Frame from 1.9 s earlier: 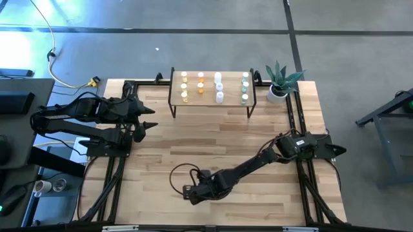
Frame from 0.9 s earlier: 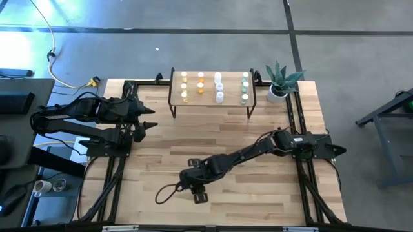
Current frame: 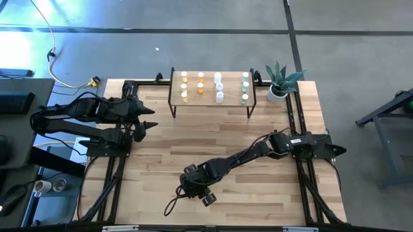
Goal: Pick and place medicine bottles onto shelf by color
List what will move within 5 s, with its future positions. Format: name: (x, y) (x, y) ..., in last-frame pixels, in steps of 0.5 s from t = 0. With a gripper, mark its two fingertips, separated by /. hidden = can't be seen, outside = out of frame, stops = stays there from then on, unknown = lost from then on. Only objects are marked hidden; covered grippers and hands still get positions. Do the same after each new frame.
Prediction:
orange medicine bottle with white cap: hidden hidden hidden hidden hidden hidden (161, 146) (159, 140) stops
robot's left gripper: (155, 113)/(158, 124) (155, 113)/(158, 124) (155, 114)/(158, 124) (150, 115)/(152, 126) (147, 125)/(146, 135) (147, 131)/(149, 138) (151, 139)/(154, 145) (152, 141)/(155, 148) (154, 143)/(156, 148) stops
robot's right gripper: (196, 194)/(193, 188) (198, 193)/(194, 187) (197, 192)/(195, 189) (186, 190)/(186, 186) (174, 174)/(174, 170) (171, 155)/(170, 152) (163, 144)/(161, 142) (158, 142)/(156, 140) (156, 141)/(155, 139) (157, 140)/(155, 139) (159, 139)/(157, 135)

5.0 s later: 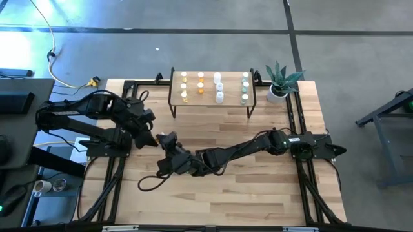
orange medicine bottle with white cap: (159, 137) (163, 124) (163, 113) (164, 101) (165, 90) (169, 81) (182, 80) (195, 82) (200, 83) stops
robot's left gripper: (156, 144)/(157, 146) (160, 131)/(161, 133) (161, 111)/(162, 114) (162, 100)/(164, 104) (163, 94)/(165, 97) (170, 85)/(171, 89) (179, 82)/(181, 85) (198, 86)/(199, 90) (203, 85)/(205, 89) stops
robot's right gripper: (159, 139)/(157, 135) (168, 130)/(168, 125) (174, 117)/(178, 112) (173, 99)/(180, 94) (173, 74)/(180, 68) (182, 57)/(187, 48) (194, 60)/(197, 51) (201, 71)/(199, 64) (204, 79)/(202, 72) (200, 84)/(198, 76) (200, 84)/(198, 78)

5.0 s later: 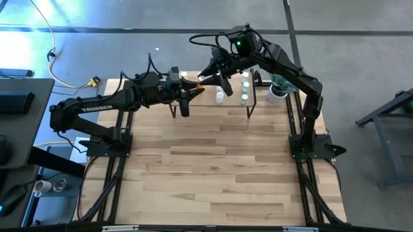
orange medicine bottle with white cap: (200, 82) (200, 82) (202, 81) (216, 79) (223, 83) (209, 93) (202, 95) stops
robot's left gripper: (203, 84)/(204, 88) (203, 84)/(204, 88) (199, 83)/(203, 91) (197, 80)/(202, 90) (196, 78)/(201, 89) (191, 73)/(197, 82) (180, 66)/(187, 75) stops
robot's right gripper: (200, 84)/(198, 78) (200, 83)/(199, 79) (200, 80)/(200, 76) (209, 77)/(209, 72) (227, 84)/(227, 79) (208, 94)/(208, 89) (199, 96)/(200, 92) (198, 98)/(199, 94) (198, 99)/(199, 95) (198, 99)/(199, 93) (197, 98)/(198, 91)

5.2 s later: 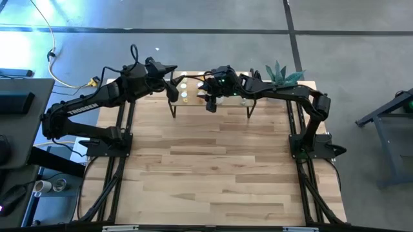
robot's left gripper: (178, 66)/(185, 75) (169, 72)/(175, 81) (167, 103)/(170, 113) (162, 121)/(163, 131) (163, 129)/(162, 138) stops
robot's right gripper: (197, 96)/(198, 90) (195, 93)/(197, 86) (192, 94)/(193, 86) (195, 79)/(197, 71) (204, 85)/(205, 77) (240, 90)/(241, 82) (260, 113)/(261, 106) (260, 126)/(260, 121) (260, 130)/(260, 125) (258, 133)/(259, 128) (258, 133)/(259, 129)

